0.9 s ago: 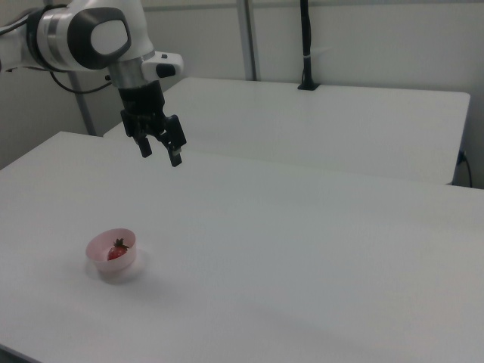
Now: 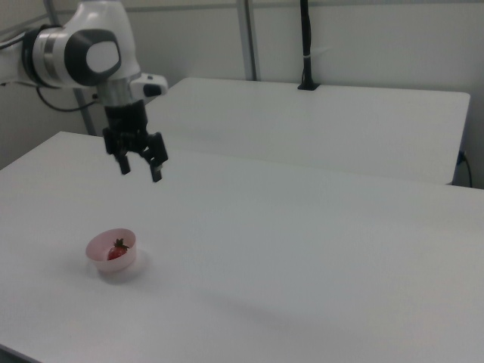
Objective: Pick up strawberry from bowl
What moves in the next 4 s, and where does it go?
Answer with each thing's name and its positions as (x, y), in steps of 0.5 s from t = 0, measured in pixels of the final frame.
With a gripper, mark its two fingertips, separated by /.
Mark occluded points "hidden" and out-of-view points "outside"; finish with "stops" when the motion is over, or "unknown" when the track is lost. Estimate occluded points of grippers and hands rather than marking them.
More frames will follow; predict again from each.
red strawberry: (117, 251) (117, 251) (117, 251) (115, 252) (122, 252) (155, 254) (187, 255) (198, 270) (203, 287)
gripper: (158, 180)/(130, 173) (130, 213)/(106, 209) (130, 243)/(108, 239) (127, 259)/(107, 255) (124, 256)/(113, 254) (122, 227)/(110, 224) (197, 248)/(183, 244) (210, 265)/(189, 258) (199, 189)/(169, 179)

